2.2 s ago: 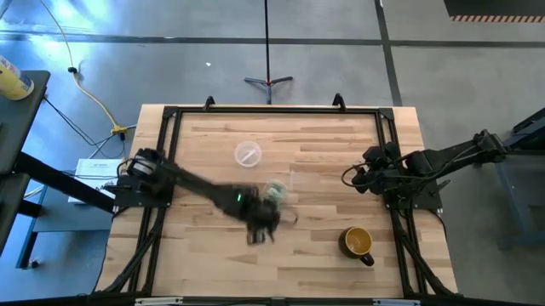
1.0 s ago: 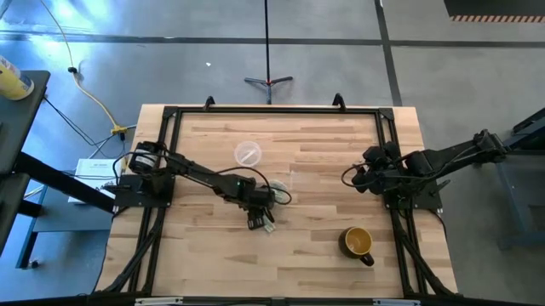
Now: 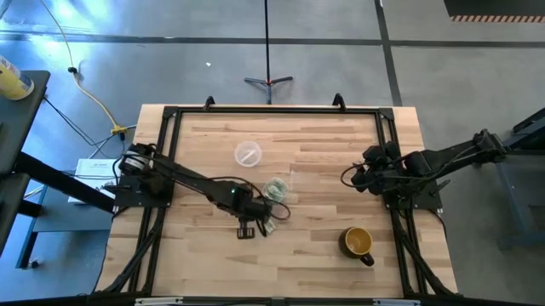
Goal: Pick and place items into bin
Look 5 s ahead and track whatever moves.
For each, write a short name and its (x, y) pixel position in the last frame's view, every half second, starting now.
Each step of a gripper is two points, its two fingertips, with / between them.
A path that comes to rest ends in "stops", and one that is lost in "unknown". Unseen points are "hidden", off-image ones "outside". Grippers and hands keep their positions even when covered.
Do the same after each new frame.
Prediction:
robot's left gripper: (253, 213)/(253, 214) (272, 182)/(272, 184) (274, 191)/(273, 193) (283, 185)/(283, 188) (283, 193)/(282, 196) (282, 195)/(280, 200) (284, 189)/(282, 199) (276, 230)/(271, 241) (274, 220)/(268, 231) (268, 220)/(264, 228) (266, 215)/(265, 217)

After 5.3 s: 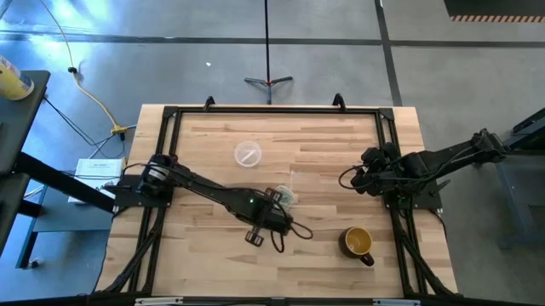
robot's left gripper: (271, 216)/(270, 217) (285, 191)/(284, 193) (283, 199)/(282, 201) (282, 201)/(281, 206) (287, 192)/(285, 204) (307, 187)/(310, 201) (304, 184)/(304, 196) (237, 167)/(236, 178) (211, 166)/(210, 176) (212, 171)/(214, 179) (212, 172)/(213, 181)
robot's right gripper: (355, 165)/(363, 156) (355, 166)/(364, 157) (355, 167)/(364, 158) (355, 166)/(364, 157) (355, 167)/(363, 158) (352, 189)/(353, 177) (364, 190)/(358, 180) (359, 172)/(355, 161) (353, 176)/(350, 166) (347, 171)/(345, 161) (346, 168)/(345, 158)

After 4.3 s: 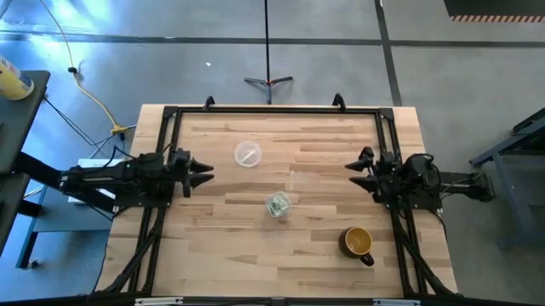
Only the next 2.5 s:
robot's right gripper: (350, 179)/(345, 169) (346, 168)/(345, 158) stops

